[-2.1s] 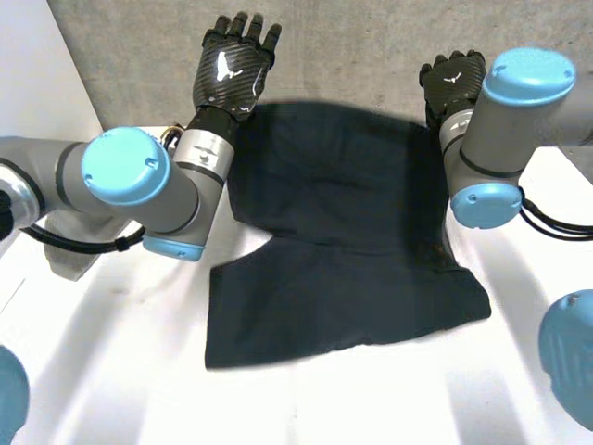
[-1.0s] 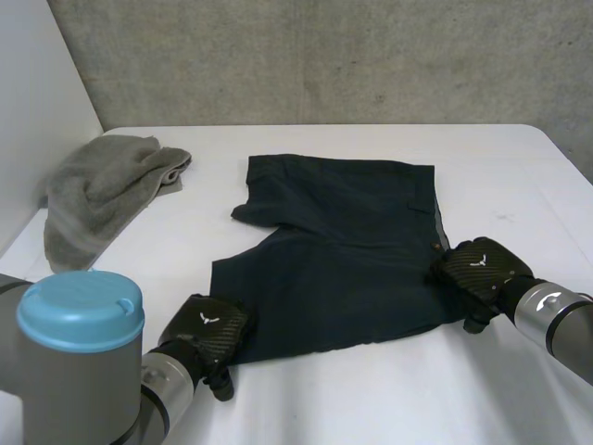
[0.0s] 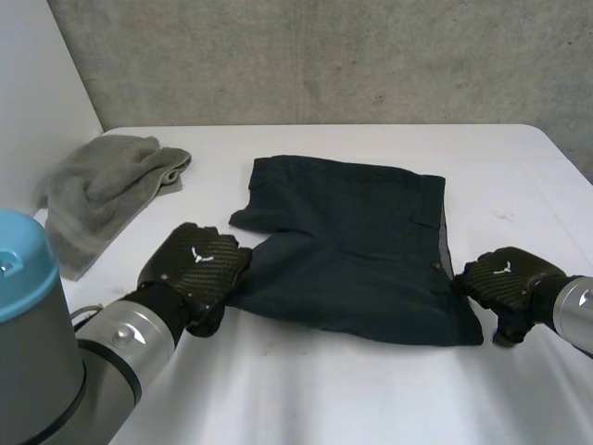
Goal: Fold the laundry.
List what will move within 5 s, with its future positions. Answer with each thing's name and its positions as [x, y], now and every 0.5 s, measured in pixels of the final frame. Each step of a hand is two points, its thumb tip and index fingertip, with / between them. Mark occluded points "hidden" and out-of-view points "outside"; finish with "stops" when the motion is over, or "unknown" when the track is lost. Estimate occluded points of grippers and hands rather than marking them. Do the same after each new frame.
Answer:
dark navy shorts: [352, 252] [347, 247] [349, 247] [342, 242] [337, 237] [389, 285] [393, 257] [387, 249] stops
left robot hand: [206, 331]/[243, 281] [226, 271]/[251, 236] [215, 267]/[240, 232] [222, 237]/[244, 205] [222, 242]/[244, 211] [198, 400]/[250, 344] [285, 188]/[300, 159] [296, 197]/[326, 121] [265, 234]/[299, 149] [268, 258]/[295, 165] [268, 265]/[292, 170]
right robot hand: [502, 341]/[457, 284] [466, 337]/[440, 293] [483, 345]/[443, 266] [425, 347]/[406, 271] [461, 316]/[447, 286] [549, 307]/[524, 271] [512, 237]/[494, 208] [504, 204]/[493, 139] [501, 313]/[481, 238] [548, 292]/[527, 237] [520, 306]/[499, 240]

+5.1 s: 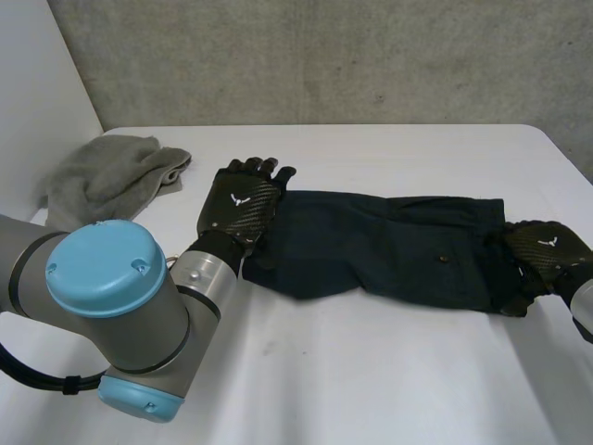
dark navy shorts: [387, 249] [402, 250] [416, 250] [413, 257] [374, 263] [374, 263] [374, 263] [378, 248] [384, 221] [408, 204] [460, 198]
left robot hand: [268, 265]/[292, 171] [267, 264]/[290, 171] [267, 263]/[288, 171] [272, 241]/[293, 148] [305, 231]/[331, 147] [329, 254]/[362, 184] [311, 255]/[348, 168] [303, 262]/[340, 163] [302, 263]/[340, 165] [295, 255]/[330, 155] [276, 231]/[307, 129]
right robot hand: [511, 311]/[489, 241] [532, 294]/[513, 239] [554, 277]/[537, 237] [470, 210]/[440, 171] [393, 247]/[364, 172] [424, 262]/[408, 188] [434, 292]/[427, 220] [433, 285]/[431, 225] [433, 230]/[428, 193] [452, 181]/[446, 152] [501, 144]/[494, 99]

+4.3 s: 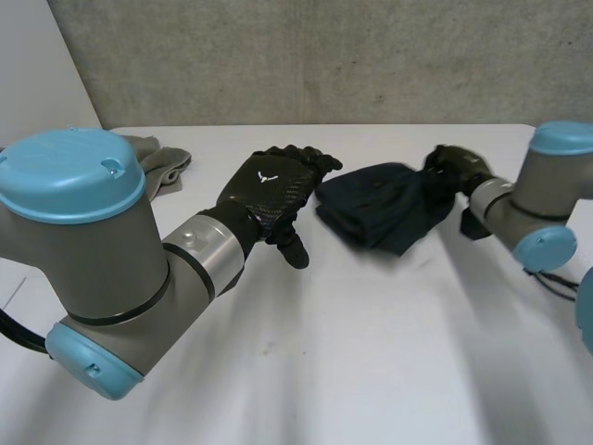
dark navy shorts: [387, 206] [439, 201] [490, 195] [542, 190] stops
gray towel: [107, 197] [107, 197] [107, 197] [107, 197] [108, 196] [119, 187] [198, 223] [296, 297] [296, 299] [292, 269] [317, 255]
left robot hand: [302, 264]/[339, 166] [283, 241]/[316, 139] [264, 217]/[293, 113] [246, 194]/[270, 86] [113, 188]/[123, 129] [127, 192]/[130, 160] [242, 213]/[258, 156] [311, 273]/[346, 183] [199, 266]/[236, 206] [222, 230]/[246, 197] [278, 318]/[311, 247]
right robot hand: [433, 197]/[426, 173] [482, 159]/[474, 120] [531, 121]/[523, 67] [580, 83]/[571, 14] [371, 267]/[329, 188] [405, 304]/[362, 223] [441, 286]/[409, 203] [450, 301]/[421, 216] [381, 396]/[331, 309] [391, 273]/[366, 225] [427, 210]/[402, 150]

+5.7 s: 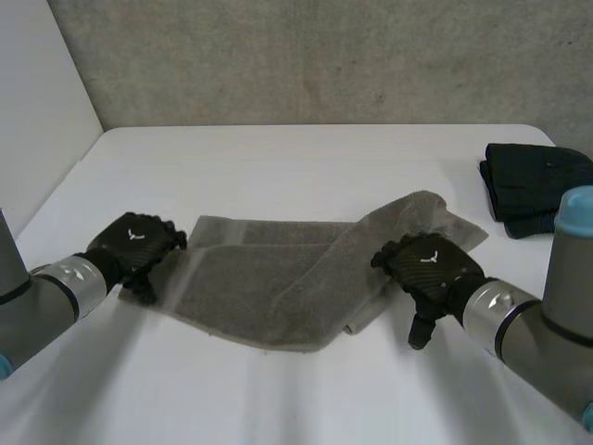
gray towel: [306, 274] [309, 272] [311, 269] [313, 259] [312, 238] [310, 218] [291, 211] [250, 144] [221, 153] [243, 190] [199, 199]
left robot hand: [151, 299]/[183, 245] [159, 273]/[183, 231] [167, 246]/[183, 218] [165, 219]/[175, 199] [146, 193]/[154, 172] [127, 166]/[132, 145] [138, 148]/[139, 127] [131, 78]/[123, 56] [139, 67]/[136, 37] [162, 40]/[160, 7] outside
right robot hand: [416, 345]/[374, 262] [405, 349]/[370, 274] [393, 353]/[366, 286] [409, 325]/[385, 269] [465, 250]/[439, 210] [522, 174]/[493, 151] [483, 172]/[456, 143] [454, 109]/[424, 65] [370, 251]/[359, 173] [300, 232]/[285, 181] [313, 202]/[301, 176]

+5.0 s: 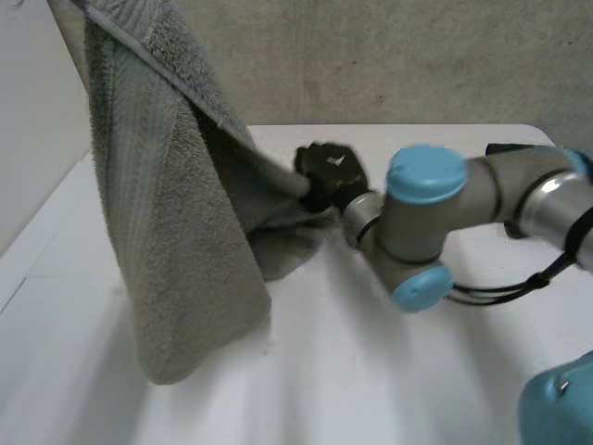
gray towel: [199, 199] [320, 148] [354, 206] [301, 116] [315, 212] [317, 222] [319, 220] [325, 247] [334, 271] [338, 274] [338, 269]
left robot hand: outside [74, 74]/[65, 41] [177, 139]/[177, 119] [146, 76]/[141, 53] [163, 187]/[160, 169] [162, 202]/[161, 185] [161, 203]/[160, 186] [140, 246]/[143, 223] [144, 266]/[150, 240] [161, 246]/[169, 207] [159, 220]/[176, 143]
right robot hand: [313, 202]/[301, 176] [503, 49]/[481, 16] [454, 148]/[439, 125] [433, 124]/[412, 101] [433, 274]/[415, 212] [444, 293]/[441, 222] [450, 276]/[453, 233] [494, 304]/[475, 277] [505, 294]/[481, 269] [492, 233]/[478, 197] [504, 170]/[489, 99]

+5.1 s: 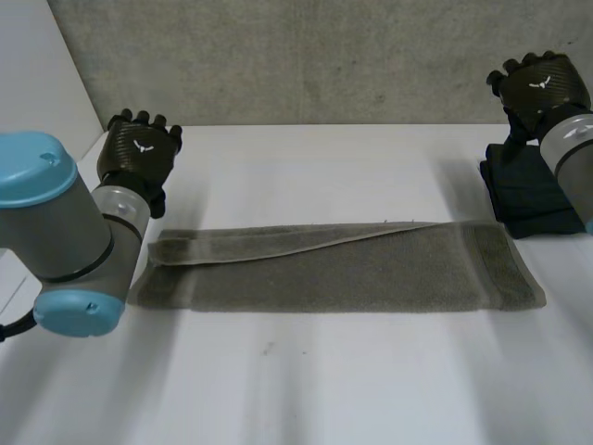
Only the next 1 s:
left robot hand: [158, 214]/[177, 130] [180, 277]/[208, 208] [168, 213]/[183, 143]
right robot hand: [507, 158]/[491, 80] [484, 279]/[458, 209] [504, 300]/[479, 225]

